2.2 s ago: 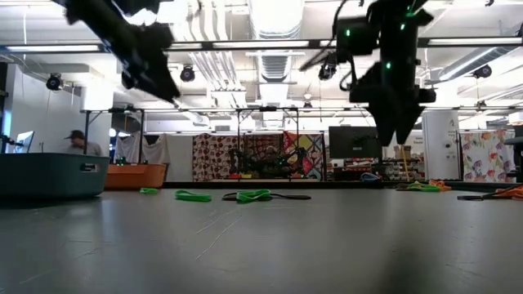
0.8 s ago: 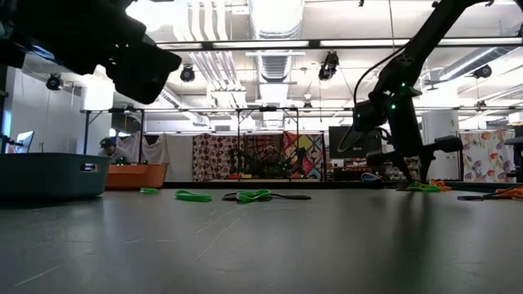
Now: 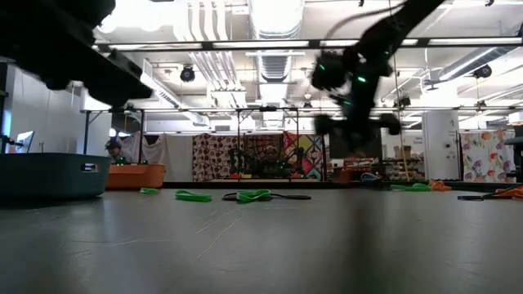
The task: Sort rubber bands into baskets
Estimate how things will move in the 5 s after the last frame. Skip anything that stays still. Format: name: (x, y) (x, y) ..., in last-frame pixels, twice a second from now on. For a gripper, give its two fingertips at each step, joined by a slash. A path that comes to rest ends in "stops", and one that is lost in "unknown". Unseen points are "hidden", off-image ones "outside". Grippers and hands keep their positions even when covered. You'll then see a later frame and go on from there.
orange rubber band: (347, 173) (270, 173) (247, 188) (239, 189) (230, 190) (227, 190) (227, 190) (228, 190) (228, 190) (223, 177) (204, 156)
orange rubber band: (346, 176) (263, 178) (252, 188) stops
left gripper: (152, 93)/(142, 72) (167, 82)/(168, 79) (177, 110)/(179, 105) (179, 117)/(181, 112) (181, 124)/(184, 119) (179, 138)/(183, 132) (194, 159)/(199, 154) (209, 176)/(213, 171) (214, 189)/(219, 185) (212, 177)/(216, 172) (197, 149)/(201, 145)
right gripper: (352, 154)/(357, 154) (263, 169)/(268, 169) (237, 188)/(242, 189) (228, 187)/(234, 188) (219, 186)/(227, 187) (225, 160)/(235, 157) (251, 134)/(263, 131) (267, 133)/(280, 132) (272, 140)/(287, 140) (260, 130)/(273, 135) (245, 106)/(249, 119)

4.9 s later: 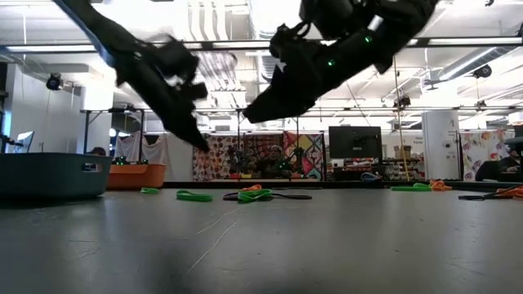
orange rubber band: (216, 160) (159, 141) (141, 167) hidden hidden hidden hidden hidden hidden hidden hidden
orange rubber band: (252, 188) (252, 188) (252, 188) (252, 188) (252, 188) (252, 188) (252, 188) (252, 188) (249, 187) (199, 152) (158, 141)
left gripper: (206, 153)/(210, 149) (159, 134)/(163, 131) (145, 167)/(149, 165) (143, 167)/(148, 165) (170, 139)/(175, 134) (217, 112)/(222, 103) (233, 147)/(238, 141) (249, 182)/(253, 178) (247, 188)/(251, 185) (207, 151)/(211, 148) (171, 139)/(175, 136)
right gripper: (243, 113)/(251, 123) (253, 81)/(244, 106) (263, 102)/(255, 125) (263, 107)/(258, 128) (265, 93)/(262, 114) (270, 80)/(270, 98) (272, 108)/(277, 122) (274, 135)/(285, 146) (272, 137)/(284, 149) (272, 133)/(283, 147) (278, 117)/(285, 137)

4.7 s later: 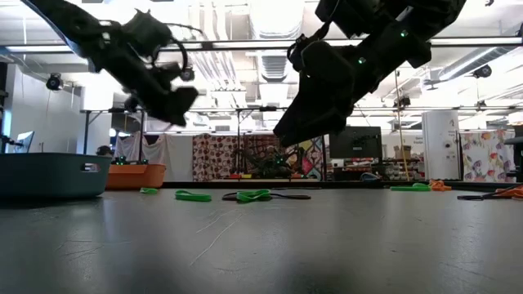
orange rubber band: (167, 130) (153, 149) (139, 167) hidden hidden hidden hidden hidden hidden hidden hidden
left gripper: (182, 127)/(186, 123) (163, 147)/(168, 144) (145, 167)/(150, 165) (137, 164)/(147, 164) (127, 158)/(142, 159) (152, 139)/(162, 136) (159, 107)/(163, 101) (155, 65)/(159, 58) (140, 72)/(146, 67) (127, 112)/(134, 109) (129, 110)/(134, 106)
right gripper: (273, 131)/(283, 146) (281, 108)/(287, 130) (288, 84)/(291, 114) (285, 87)/(289, 116) (279, 102)/(287, 124) (287, 151)/(299, 158) (289, 198)/(299, 199) (290, 197)/(298, 199) (276, 173)/(282, 175) (252, 133)/(256, 136) (269, 193)/(275, 194)

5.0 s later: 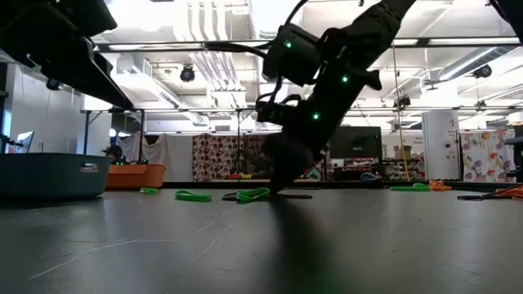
black rubber band: (281, 196) (277, 194) (275, 193) (272, 193) (270, 192) (267, 191) (247, 161) (144, 93) (75, 133) (59, 229) (45, 231)
green rubber band: (253, 194) (253, 194) (252, 194) (251, 194) (248, 194) (245, 193) stops
left gripper: (129, 110)/(134, 106) (130, 118)/(135, 113) (132, 117)/(136, 112) (133, 117)/(137, 112) (134, 116)/(139, 111) (135, 115)/(140, 110) (132, 108)/(138, 103) (121, 82)/(126, 77) (67, 123)/(91, 113) (7, 198)/(58, 184) (20, 208)/(83, 198)
right gripper: (269, 193)/(275, 194) (263, 195)/(269, 196) (255, 168)/(261, 170) (250, 151)/(254, 153) (251, 170)/(256, 171) (252, 189)/(258, 190) (235, 151)/(239, 152) (162, 85)/(170, 95) (78, 126)/(89, 140) (28, 190)/(40, 202) (71, 62)/(84, 76)

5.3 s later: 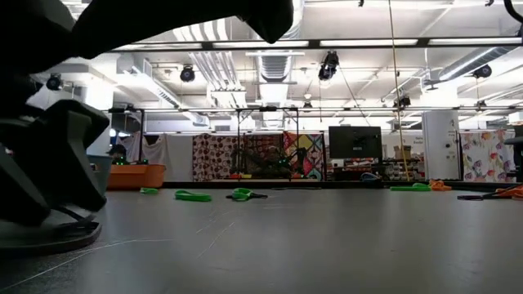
black rubber band: (44, 231) (37, 187) (29, 142) hidden hidden hidden hidden hidden hidden hidden hidden
left gripper: (39, 224)/(101, 209) (44, 180)/(81, 176) (49, 137)/(60, 144) outside outside outside outside outside (95, 145)/(111, 129) (123, 161)/(138, 150) (157, 107)/(161, 102)
right gripper: (72, 39)/(85, 58) (65, 32)/(80, 50) (57, 24)/(74, 42) (53, 12)/(73, 32) (51, 9)/(73, 29) (53, 12)/(76, 32) (54, 13)/(76, 33) (55, 15)/(77, 34) (94, 43)/(109, 59) (141, 33)/(157, 52) (171, 72)/(211, 118)

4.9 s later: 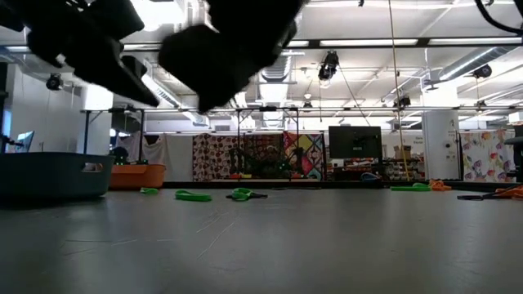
green rubber band: (149, 190) (149, 190) (149, 190) (149, 190) (149, 190) (149, 190) (150, 191) (143, 186) (103, 160) (64, 133) (41, 118)
left gripper: (155, 106)/(159, 102) (165, 109)/(170, 101) (162, 103)/(168, 96) (160, 98)/(166, 92) (152, 147)/(161, 144) (146, 183)/(153, 181) (146, 191)/(153, 189) (142, 187)/(150, 186) (114, 159)/(121, 159) (87, 132)/(93, 131) (69, 125)/(75, 124)
right gripper: (160, 59)/(202, 113) (217, 123)/(248, 140) (205, 108)/(228, 122) (193, 92)/(208, 104) (186, 82)/(204, 92) (195, 82)/(212, 95) (199, 86)/(216, 99) (201, 90)/(218, 102) (198, 90)/(214, 102) (196, 90)/(211, 101) (194, 89)/(208, 101)

